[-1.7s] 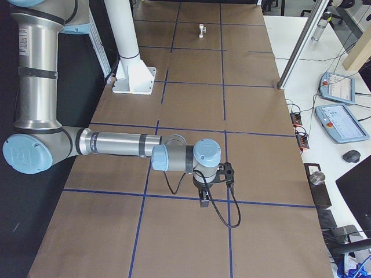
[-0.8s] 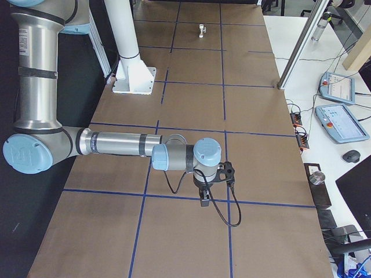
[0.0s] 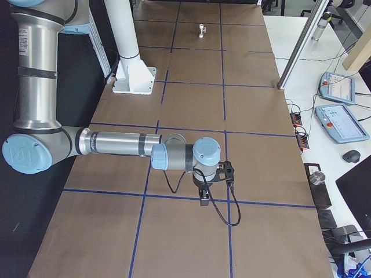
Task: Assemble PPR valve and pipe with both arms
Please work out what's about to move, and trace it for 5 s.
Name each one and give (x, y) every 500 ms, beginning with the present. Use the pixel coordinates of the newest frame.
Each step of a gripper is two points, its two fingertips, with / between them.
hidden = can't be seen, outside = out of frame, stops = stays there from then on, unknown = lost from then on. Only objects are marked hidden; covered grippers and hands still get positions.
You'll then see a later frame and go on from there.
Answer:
white PPR valve: (202, 31) (202, 31) (202, 31) (202, 31) (202, 31) (202, 31) (201, 28) (201, 38) (200, 54) (200, 68) (199, 78)
robot's left gripper: outside/(208, 4) (207, 13)/(206, 18) (204, 23)/(203, 28) (203, 25)/(202, 30) (202, 28)/(202, 30) (203, 27)/(202, 29) (203, 24)/(202, 27) (203, 23)/(204, 25) (198, 42)/(199, 45) (202, 65)/(203, 68) (200, 73)/(201, 76)

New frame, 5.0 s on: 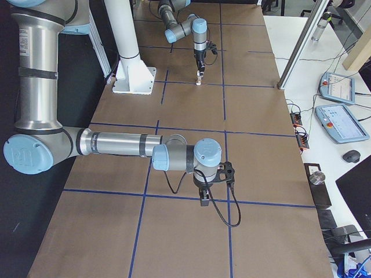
robot's left gripper: (200, 73)/(201, 76) (200, 72)/(202, 77) (198, 67)/(200, 74) (199, 51)/(198, 58) (208, 28)/(205, 34) (213, 5)/(209, 9) outside/(204, 0) stops
robot's right gripper: (201, 181)/(203, 201) (201, 181)/(203, 201) (201, 181)/(203, 201) (201, 180)/(203, 201) (203, 177)/(205, 198) (208, 162)/(211, 181) (208, 137)/(210, 154) (201, 136)/(202, 151) (198, 145)/(200, 160) (196, 148)/(198, 163) (196, 153)/(197, 160)

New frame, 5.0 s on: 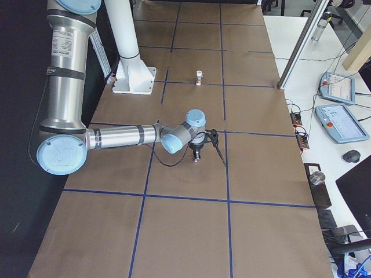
small metal pipe fitting: (197, 158) (202, 140) (208, 122) (210, 102) (204, 75) (201, 66) (199, 66) stops
robot's right gripper: (196, 153)/(197, 160) (198, 147)/(199, 152) (210, 122)/(210, 127) (212, 93)/(211, 97) (205, 68)/(203, 71) (199, 63)/(197, 66) (200, 64)/(198, 67) (201, 67)/(199, 69) stops

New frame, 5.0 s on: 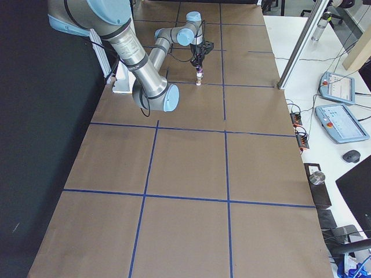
robot's left gripper: outside outside outside outside outside outside/(203, 1) outside/(201, 1) outside/(200, 1) outside stops
robot's right gripper: (200, 68)/(198, 71) (200, 69)/(197, 72) (200, 68)/(197, 72) (204, 64)/(198, 72) (214, 69)/(210, 77) (230, 95)/(229, 106) (231, 132)/(235, 146) (218, 168)/(224, 186) (201, 188)/(205, 209) (197, 189)/(200, 210) (196, 190)/(199, 211)

